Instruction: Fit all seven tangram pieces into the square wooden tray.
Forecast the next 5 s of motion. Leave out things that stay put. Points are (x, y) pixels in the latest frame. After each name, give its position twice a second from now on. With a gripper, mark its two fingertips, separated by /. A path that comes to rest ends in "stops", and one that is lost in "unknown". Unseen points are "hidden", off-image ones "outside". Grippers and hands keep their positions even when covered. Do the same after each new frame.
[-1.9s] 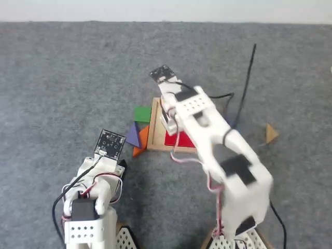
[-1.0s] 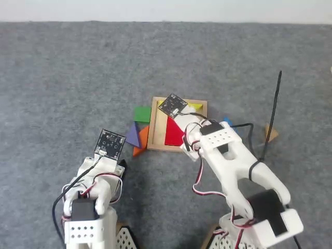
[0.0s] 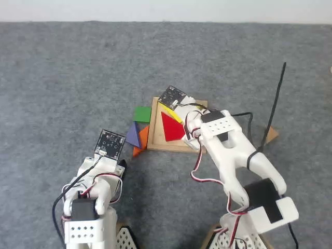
square wooden tray: (178, 125) (179, 123) (179, 121) (179, 120) (179, 120) (179, 120) (179, 120) (178, 120) (177, 118) stops
large red triangle: (174, 130) (172, 126) (169, 123) (168, 120) (167, 120) (166, 120) (166, 120) (165, 120) (164, 114) (163, 110) (163, 110)
large yellow triangle: (180, 109) (179, 108) (179, 106) (178, 105) (178, 105) (178, 105) (178, 105) (178, 105) (178, 102) stops
right gripper: (192, 130)/(196, 127) (194, 124)/(197, 121) (195, 119)/(198, 116) (193, 117)/(196, 113) (181, 126)/(183, 123) (182, 127)/(184, 123) (182, 125)/(183, 122) (181, 123)/(182, 120) (191, 109)/(193, 106) (200, 94)/(203, 91) (191, 94)/(193, 91)

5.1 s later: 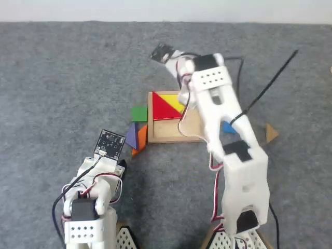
large red triangle: (163, 110) (163, 110) (165, 107) (166, 105) (166, 105) (166, 106) (168, 108) (169, 111) (170, 112) (170, 113) (171, 115)
right gripper: (188, 94)/(191, 92) (181, 115)/(184, 112) (184, 110)/(187, 108) (185, 95)/(188, 92) (174, 85)/(178, 83) (162, 91)/(167, 89) (162, 93)/(166, 91) (159, 96)/(162, 94) (157, 97)/(160, 95) (158, 100)/(162, 98) (163, 107)/(167, 105)

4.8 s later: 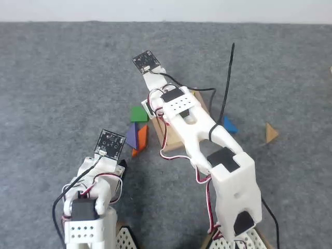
square wooden tray: (181, 119) (181, 119) (181, 119) (181, 116) (179, 111) (178, 105) (176, 111) (174, 121) (173, 131) (174, 138) (174, 144)
large red triangle: (171, 114) (170, 117) (170, 121) (169, 120) (168, 113) (166, 106) (164, 112) (161, 121) (160, 132) (162, 142) (163, 150)
large yellow triangle: (176, 104) (176, 105) (177, 105) (176, 103) (174, 98) (171, 92) (170, 98) (169, 106) (169, 116) (168, 124) (168, 131)
green square: (139, 114) (139, 114) (139, 114) (139, 114) (139, 114) (139, 114) (137, 114) (134, 115) stops
purple triangle: (132, 137) (132, 137) (132, 137) (132, 137) (132, 137) (132, 137) (132, 138) (131, 139) (130, 140) (129, 141) (128, 142)
right gripper: (160, 104)/(163, 102) (168, 111)/(172, 109) (177, 118)/(180, 116) (182, 120)/(186, 117) (183, 113)/(186, 111) (183, 107)/(187, 104) (188, 112)/(192, 110) (194, 121)/(197, 119) (197, 131)/(200, 129) (193, 139)/(196, 136) (187, 146)/(190, 142)

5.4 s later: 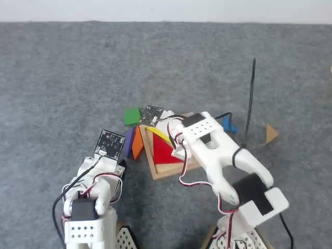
right gripper: (181, 147)/(183, 143) (176, 151)/(178, 147) (173, 156)/(174, 153) (175, 153)/(176, 150) (177, 151)/(178, 148) (182, 147)/(183, 144) (183, 144)/(185, 140) (174, 145)/(175, 141) (171, 149)/(172, 145) (172, 150)/(173, 146) (174, 144)/(176, 140)

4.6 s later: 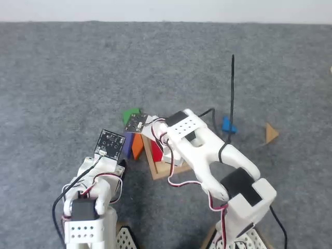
square wooden tray: (174, 144) (174, 144) (171, 136) (167, 127) stops
large red triangle: (162, 149) (162, 147) (157, 134) (156, 122) (157, 131) (157, 131) (156, 133) (155, 138) (156, 140) (157, 140) (159, 140)
large yellow triangle: (169, 131) (169, 130) (168, 121) (165, 111) (165, 111) (165, 111) (165, 115) (166, 123) (167, 123) (167, 119) (167, 116)
green square: (132, 116) (131, 116) (130, 113) (128, 109) stops
right gripper: (172, 149)/(173, 146) (175, 143)/(176, 139) (175, 130)/(176, 127) (177, 113)/(179, 110) (187, 103)/(190, 100) (167, 109)/(170, 107) (155, 121)/(159, 118) (161, 131)/(164, 128) (167, 131)/(170, 128) (167, 127)/(170, 125) (167, 124)/(170, 121)

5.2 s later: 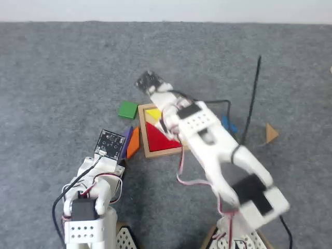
square wooden tray: (170, 127) (170, 127) (170, 127) (170, 127) (170, 127) (170, 127) (170, 127) (170, 127) (169, 118) (168, 116) (168, 116)
large red triangle: (159, 140) (159, 140) (159, 140) (159, 140) (159, 140) (160, 139) (160, 133) (158, 128) (156, 115) (166, 112) (169, 118)
large yellow triangle: (167, 114) (167, 114) (167, 114) (167, 114) (167, 114) (167, 114) (167, 114) (167, 113) (164, 104) stops
right gripper: (167, 122)/(170, 119) (164, 125)/(168, 122) (162, 128)/(165, 126) (161, 132)/(165, 130) (169, 140)/(172, 137) (176, 139)/(179, 136) (176, 133)/(179, 130) (174, 129)/(176, 126) (177, 112)/(179, 109) (186, 99)/(189, 96) (184, 104)/(187, 101)

